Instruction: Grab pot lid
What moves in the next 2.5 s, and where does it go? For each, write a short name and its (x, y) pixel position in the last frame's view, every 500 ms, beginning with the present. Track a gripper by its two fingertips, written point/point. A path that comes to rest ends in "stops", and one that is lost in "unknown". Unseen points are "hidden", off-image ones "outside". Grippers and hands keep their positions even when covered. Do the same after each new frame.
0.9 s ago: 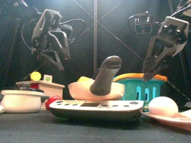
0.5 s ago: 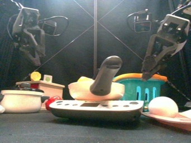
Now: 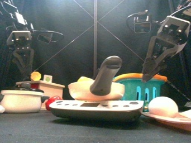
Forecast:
black pot lid: (24, 89) (24, 89) (26, 89) (27, 89) stops
white pot with gray handles: (22, 101) (22, 101) (24, 101) (25, 101) stops
left gripper: (25, 81)/(28, 77) (22, 87)/(24, 85) (25, 87)/(27, 87) (26, 88)/(28, 87) (27, 88)/(29, 88) (29, 88)/(30, 88)

